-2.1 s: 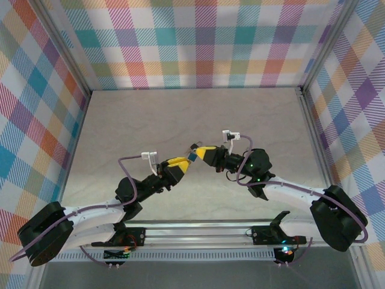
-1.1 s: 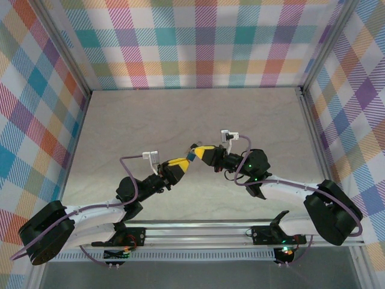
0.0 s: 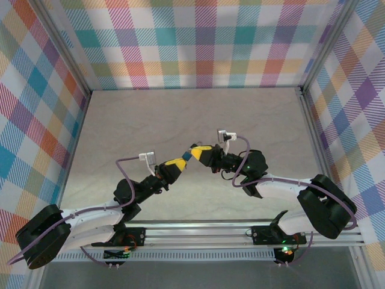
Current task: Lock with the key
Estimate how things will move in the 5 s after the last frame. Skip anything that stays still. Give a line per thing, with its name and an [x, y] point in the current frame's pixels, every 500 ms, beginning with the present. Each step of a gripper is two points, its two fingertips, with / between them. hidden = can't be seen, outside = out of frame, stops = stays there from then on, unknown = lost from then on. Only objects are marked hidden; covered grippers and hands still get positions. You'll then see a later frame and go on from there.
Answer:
blue padlock: [188, 155] [187, 155] [191, 148] [193, 153] [195, 159] [196, 162] [197, 164] [197, 166] [198, 167] [189, 168] [178, 171]
silver keys of blue padlock: [185, 163] [183, 163] [182, 162] hidden hidden hidden hidden hidden hidden [162, 176] [162, 176]
robot's left gripper: [185, 161]/[185, 161] [183, 161]/[183, 161] [181, 164]/[181, 164] [171, 162]/[171, 162] [158, 165]/[158, 165] [157, 170]/[157, 170] [161, 171]/[161, 171] [160, 172]/[164, 172] [156, 167]/[165, 167] [138, 152]/[159, 150] [125, 141]/[151, 142]
robot's right gripper: [193, 151]/[193, 151] [192, 150]/[192, 150] [197, 143]/[197, 143] [202, 143]/[202, 143] [199, 155]/[199, 155] [200, 157]/[200, 157] [200, 159]/[200, 159] [200, 161]/[200, 161] [201, 162]/[201, 162] [192, 163]/[192, 163] [176, 166]/[176, 166]

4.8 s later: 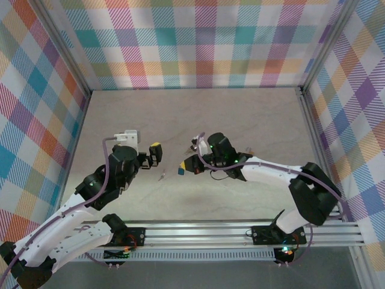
blue padlock: [182, 170] [171, 172] [170, 173] stops
robot's left gripper: [131, 143]/[156, 144] [115, 146]/[141, 145] [111, 144]/[138, 142] [111, 144]/[137, 142] [111, 144]/[138, 142] [112, 144]/[138, 142] [112, 144]/[138, 142] [112, 144]/[138, 142] [113, 144]/[140, 143] [123, 145]/[148, 146] [125, 145]/[150, 147]
robot's right gripper: [182, 165]/[182, 165] [172, 167]/[172, 167] [169, 167]/[169, 167] [169, 169]/[169, 169] [168, 169]/[168, 169] [167, 169]/[169, 169] [167, 170]/[170, 170] [166, 169]/[173, 169] [167, 155]/[184, 152] [194, 142]/[211, 145] [195, 141]/[208, 145]

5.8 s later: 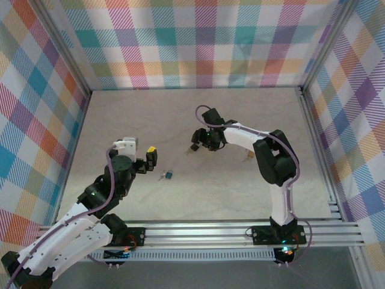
black padlock with keys: [194, 148] [194, 148] [194, 148] [194, 148] [193, 148] [195, 152] [196, 156] [198, 161] [199, 165] stops
robot's left gripper: [126, 145]/[151, 147] [126, 145]/[151, 147] [125, 145]/[150, 147] [125, 145]/[150, 147] [126, 145]/[151, 148] [126, 145]/[151, 148] [126, 145]/[151, 148] [128, 146]/[153, 148] [139, 149]/[162, 153] stops
robot's right gripper: [195, 141]/[206, 146] [195, 141]/[204, 145] [195, 140]/[201, 144] [194, 140]/[199, 142] [194, 140]/[197, 141] [195, 141]/[196, 141] [195, 142]/[196, 142] [202, 156]/[203, 157] [203, 160]/[207, 162] [193, 161]/[205, 164] [193, 161]/[205, 163]

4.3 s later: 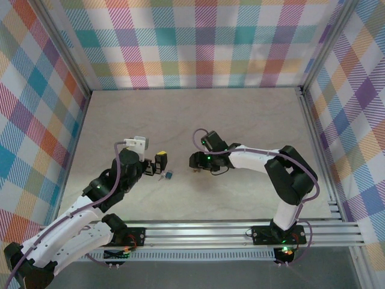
robot's left gripper: [139, 148]/[162, 152] [138, 148]/[162, 152] [138, 148]/[161, 152] [138, 148]/[161, 152] [138, 148]/[161, 152] [138, 149]/[161, 153] [138, 149]/[161, 153] [138, 149]/[161, 153] [141, 150]/[164, 154] [149, 151]/[171, 154] [148, 151]/[170, 154]
robot's right gripper: [193, 164]/[204, 166] [194, 161]/[206, 163] [194, 162]/[205, 163] [196, 163]/[206, 163] [198, 164]/[206, 162] [198, 165]/[207, 163] [198, 166]/[206, 164] [200, 166]/[205, 165] [201, 166]/[205, 165] [201, 167]/[205, 167] [203, 170]/[206, 169]

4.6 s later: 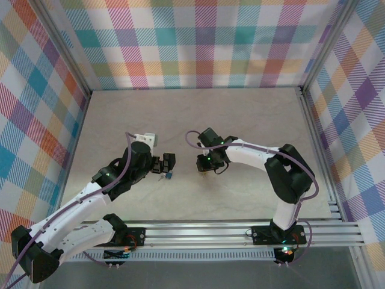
robot's left gripper: [149, 152]/[171, 155] [148, 151]/[170, 154] [147, 150]/[169, 153] [146, 150]/[168, 153] [146, 150]/[168, 154] [148, 152]/[170, 155] [159, 156]/[179, 153] [169, 158]/[187, 151] [180, 159]/[195, 150] [188, 158]/[199, 150] [196, 157]/[201, 153]

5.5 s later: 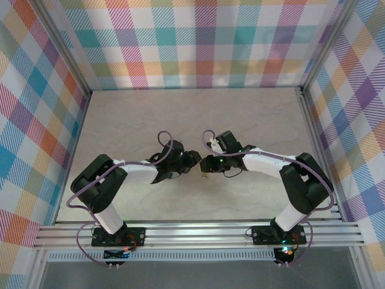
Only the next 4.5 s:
robot's left gripper: [196, 162]/[201, 158] [199, 161]/[202, 158] [200, 161]/[202, 159] [202, 160]/[203, 159] [204, 159]/[205, 158] [204, 160]/[205, 159] [205, 161]/[205, 161] [205, 163]/[205, 162] [204, 162]/[204, 162] [202, 163]/[202, 163]

